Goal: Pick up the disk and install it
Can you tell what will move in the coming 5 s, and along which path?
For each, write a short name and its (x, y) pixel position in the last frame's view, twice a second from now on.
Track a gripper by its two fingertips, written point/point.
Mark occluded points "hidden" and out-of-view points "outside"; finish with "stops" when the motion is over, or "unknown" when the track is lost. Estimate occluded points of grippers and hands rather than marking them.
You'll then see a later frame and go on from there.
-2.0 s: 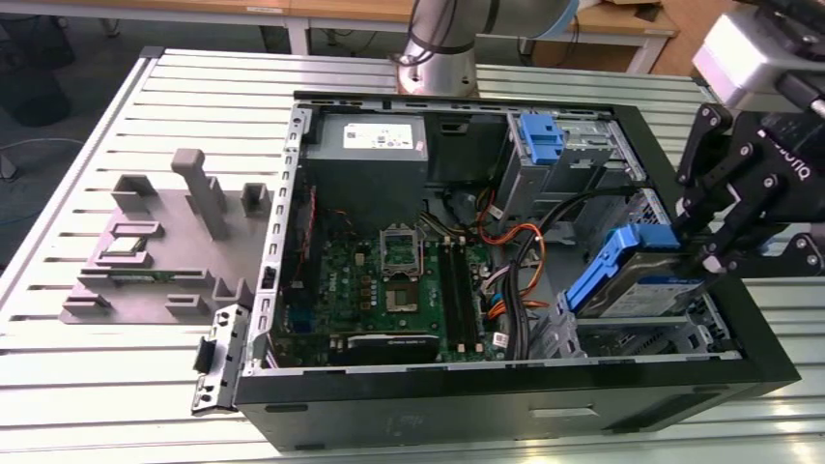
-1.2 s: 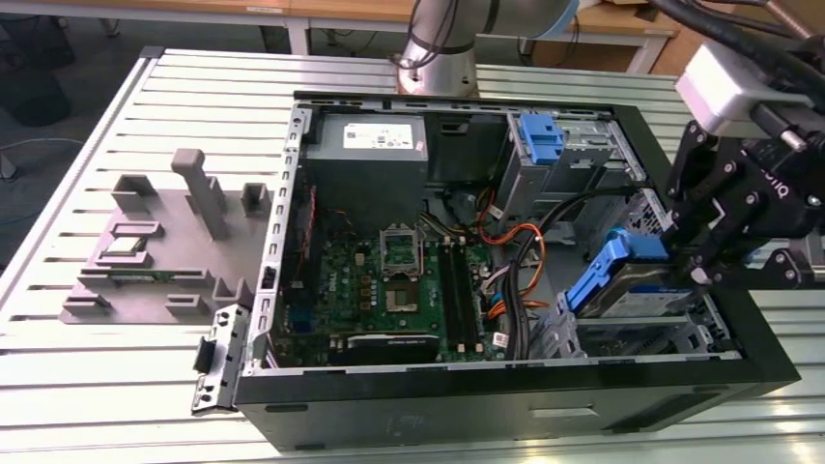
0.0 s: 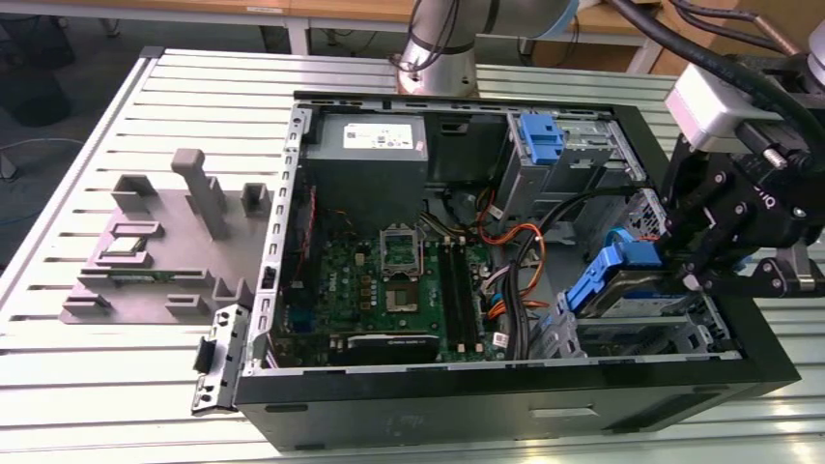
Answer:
hard disk in blue caddy: (629, 289) (620, 306) (617, 313) stops
black two-finger gripper: (655, 256)/(663, 281) (644, 253)/(660, 293) (643, 253)/(660, 293) (640, 255)/(656, 296) stops

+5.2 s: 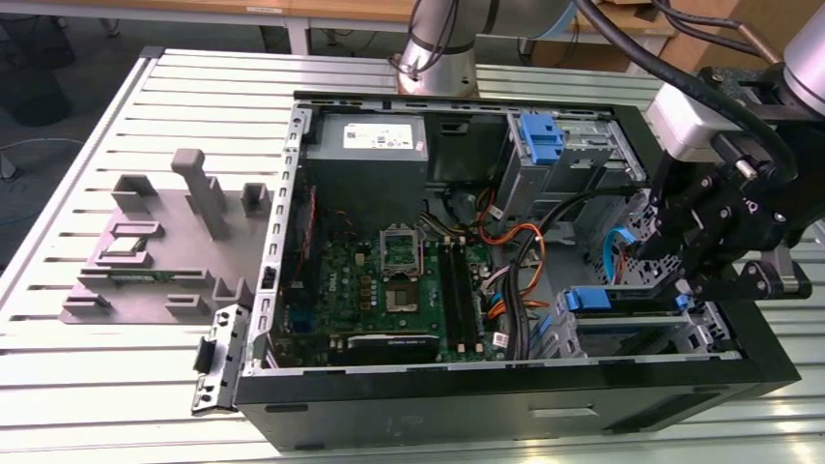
black two-finger gripper: (637, 256)/(651, 295) (637, 256)/(652, 295) (639, 253)/(654, 293) (639, 251)/(654, 291) (638, 250)/(653, 288) (637, 249)/(652, 287) (636, 249)/(652, 287) (634, 247)/(650, 286) (633, 244)/(648, 283) stops

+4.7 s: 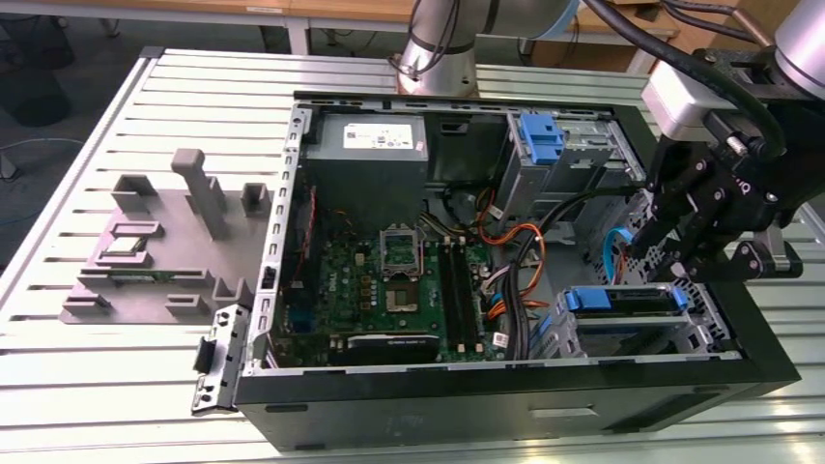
black two-finger gripper: (632, 241)/(647, 280) (630, 237)/(646, 276) (629, 234)/(645, 272) (628, 230)/(643, 268) stops

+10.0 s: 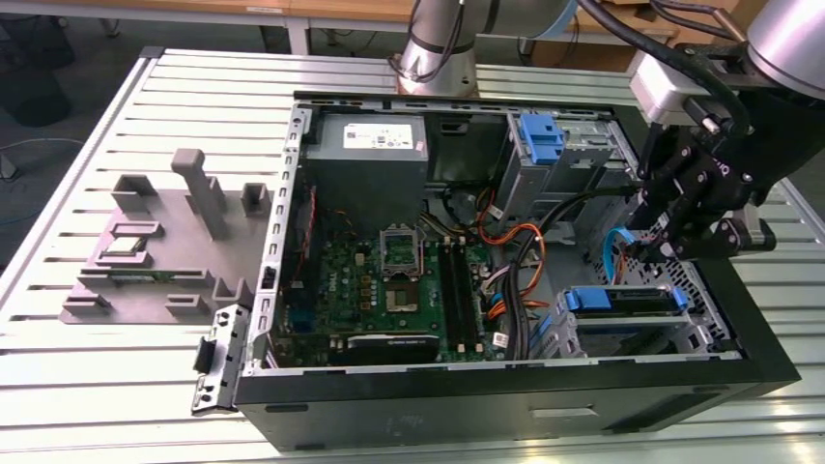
black two-finger gripper: (625, 227)/(639, 260) (626, 231)/(638, 259) (627, 238)/(635, 257) (628, 247)/(632, 256) (627, 249)/(631, 258) (627, 250)/(631, 259) (627, 252)/(630, 261) (626, 254)/(630, 263) (625, 258)/(629, 267) stops

